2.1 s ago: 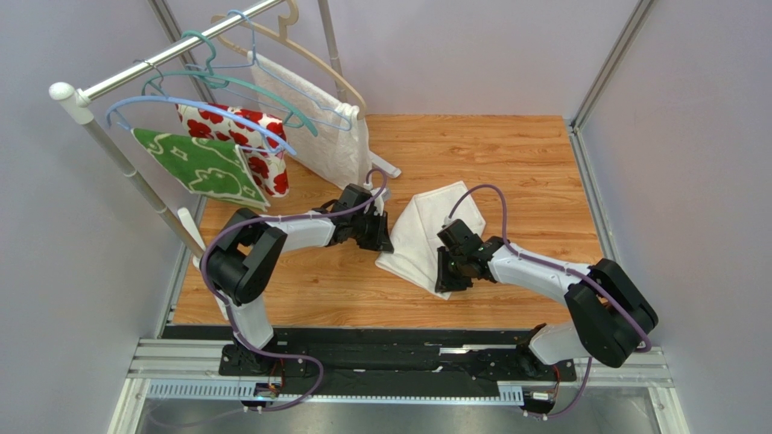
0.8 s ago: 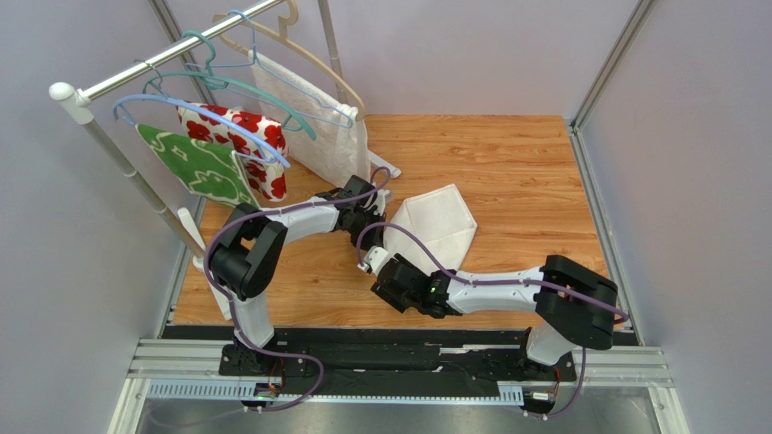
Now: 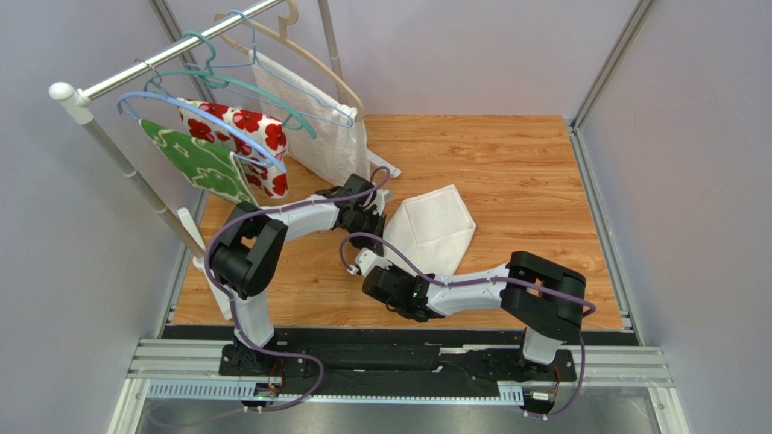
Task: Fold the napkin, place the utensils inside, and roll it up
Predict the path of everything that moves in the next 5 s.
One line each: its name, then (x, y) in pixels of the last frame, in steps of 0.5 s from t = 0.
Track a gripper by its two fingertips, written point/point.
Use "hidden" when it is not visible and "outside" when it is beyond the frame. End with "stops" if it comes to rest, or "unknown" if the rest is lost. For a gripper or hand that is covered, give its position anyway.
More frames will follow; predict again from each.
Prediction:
white cloth napkin: (426, 240) (419, 254) (415, 258) (414, 259) (414, 259) (414, 259) (415, 258) (417, 256) (418, 254) (417, 255) (411, 265)
robot's left gripper: (379, 254)/(382, 255) (350, 248)/(368, 250) (356, 261)/(372, 260) (365, 273)/(379, 270) (360, 278)/(372, 275) (368, 281)/(368, 281) (368, 280)/(368, 280) (369, 279)/(369, 279) (368, 279)/(368, 279) (366, 278)/(368, 278) (341, 265)/(355, 261)
robot's right gripper: (399, 277)/(400, 277) (394, 293)/(395, 292) (393, 289)/(393, 289) (390, 288)/(390, 288) (390, 288)/(390, 288) (389, 287)/(389, 287) (384, 283)/(400, 268) (383, 299)/(401, 275) (384, 296)/(396, 277) (387, 291)/(387, 291) (384, 299)/(384, 299)

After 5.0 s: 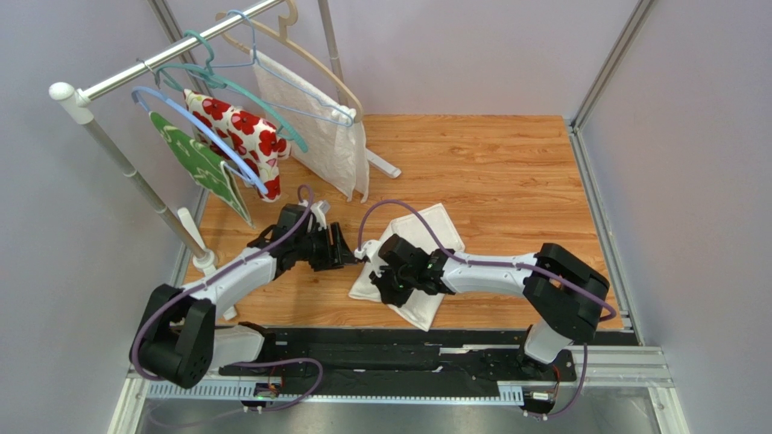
white cloth napkin: (411, 265) (413, 263) (418, 255) (420, 253) (421, 253) (422, 253) (430, 250) (434, 248) (433, 248) (432, 248) (427, 257)
robot's left gripper: (343, 265)/(357, 261) (345, 262)/(359, 263) (361, 278)/(371, 283) (372, 288)/(382, 292) (381, 269)/(390, 273) (384, 267)/(391, 269) (386, 263)/(393, 264) (388, 261)/(394, 262) (388, 262)/(394, 263) (388, 262)/(394, 263) (358, 250)/(375, 253)
robot's right gripper: (384, 300)/(384, 300) (388, 288)/(388, 288) (393, 280)/(393, 280) (392, 278)/(392, 278) (392, 278)/(392, 278) (392, 278)/(392, 278) (392, 272)/(399, 272) (401, 274)/(413, 268) (401, 286)/(414, 273) (407, 284)/(412, 279) (400, 291)/(400, 290)

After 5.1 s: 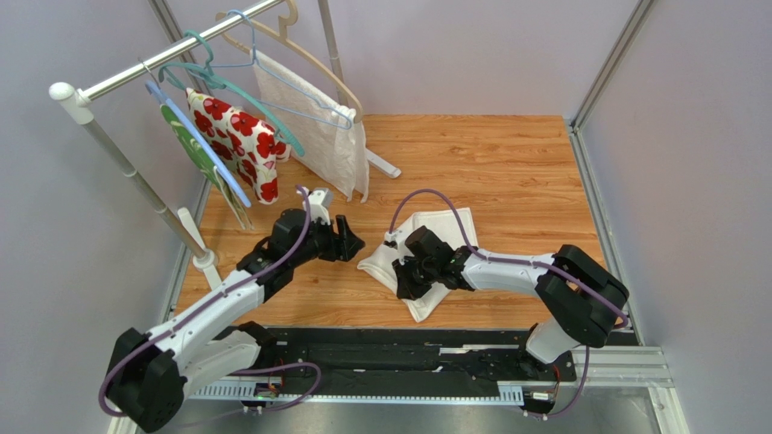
robot's left gripper: (346, 241)/(364, 243) (347, 266)/(364, 270) (358, 270)/(373, 274) (367, 262)/(380, 266) (375, 259)/(384, 262) (382, 261)/(382, 261) (381, 262)/(381, 262) (377, 268)/(377, 268) (375, 272)/(375, 272) (359, 263)/(375, 263) (346, 260)/(364, 261)
robot's right gripper: (398, 296)/(398, 296) (401, 296)/(401, 296) (402, 293)/(402, 293) (402, 293)/(402, 293) (402, 293)/(402, 293) (401, 293)/(401, 293) (399, 268)/(411, 264) (386, 291)/(401, 276) (389, 295)/(399, 282) (387, 289)/(389, 287) (387, 289)/(389, 287)

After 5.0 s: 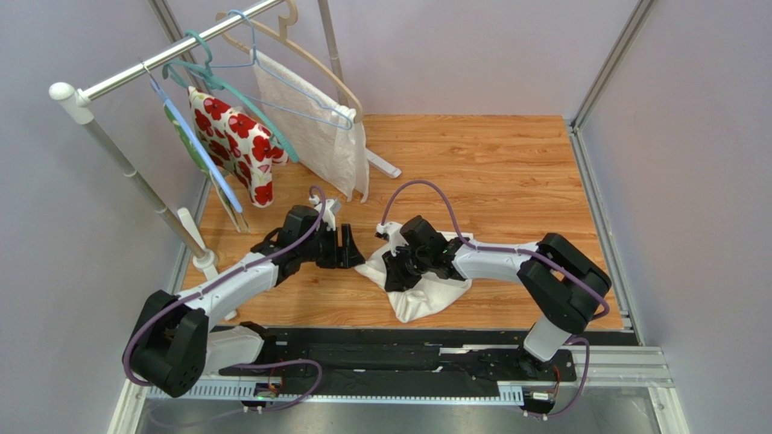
white cloth napkin: (421, 274) (421, 274) (420, 278) (418, 281) (416, 277) (413, 267) (413, 265) stops
robot's left gripper: (346, 259)/(364, 260) (355, 263)/(371, 262) (367, 265)/(367, 265) (367, 269)/(367, 269) (366, 270)/(366, 270) (364, 268)/(364, 268) (362, 262)/(362, 262) (362, 262)/(362, 262) (362, 262)/(362, 262) (361, 264)/(361, 264) (349, 252)/(366, 251)
robot's right gripper: (387, 289)/(389, 287) (386, 289)/(388, 287) (384, 291)/(390, 286) (396, 286)/(412, 277) (420, 296)/(438, 296) (410, 271)/(427, 271) (410, 262)/(428, 255) (385, 280)/(402, 267) (380, 301)/(395, 285) (392, 301)/(397, 296) (396, 299)/(397, 299)

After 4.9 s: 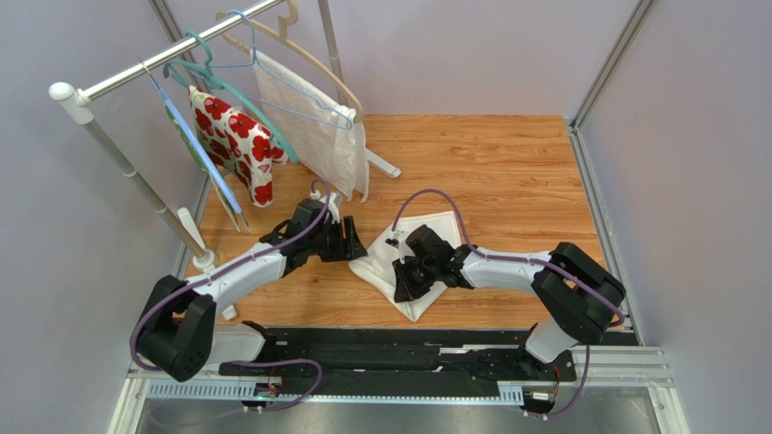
robot's left gripper: (349, 255)/(366, 253) (349, 254)/(362, 255) (364, 256)/(371, 257) (382, 261)/(387, 262) (390, 263)/(394, 263) (394, 262)/(396, 262) (395, 261)/(397, 261) (395, 261)/(397, 261) (396, 261)/(398, 261) (393, 259)/(401, 259) (353, 234)/(370, 235)
robot's right gripper: (396, 299)/(396, 299) (401, 297)/(401, 297) (405, 294)/(405, 294) (405, 293)/(405, 293) (405, 293)/(405, 293) (405, 287)/(410, 288) (396, 275)/(408, 268) (388, 300)/(399, 285) (397, 293)/(406, 278) (397, 284)/(402, 279) (394, 286)/(397, 282)

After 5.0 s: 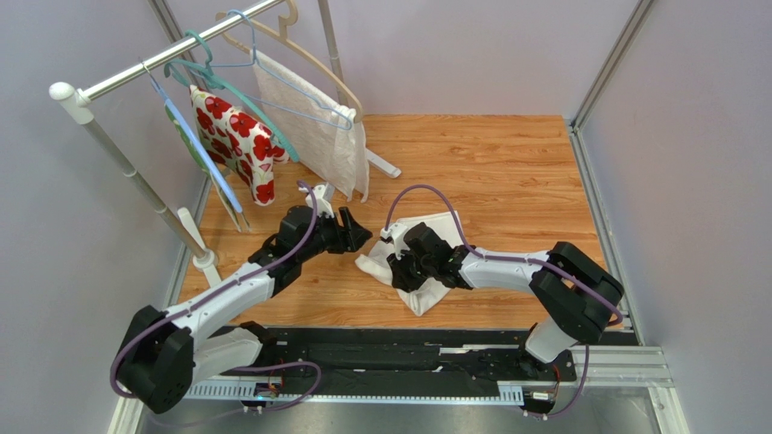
white cloth napkin: (415, 259) (417, 262) (417, 262) (418, 264) (420, 266) (412, 266) (403, 268) (400, 268) (399, 264) (405, 264) (408, 264)
robot's left gripper: (355, 234)/(371, 234) (354, 265)/(369, 265) (362, 261)/(374, 260) (369, 258)/(374, 257) (373, 258)/(376, 258) (361, 262)/(363, 262) (354, 270)/(356, 270) (351, 271)/(353, 271) (337, 255)/(354, 253) (348, 246)/(364, 247) (378, 244)/(389, 246)
robot's right gripper: (394, 286)/(397, 282) (392, 286)/(395, 283) (391, 286)/(394, 283) (391, 285)/(393, 283) (391, 287)/(398, 281) (374, 291)/(385, 278) (373, 301)/(383, 286) (372, 299)/(382, 288) (378, 289)/(381, 286) (384, 289)/(386, 287) (387, 288)/(389, 286)

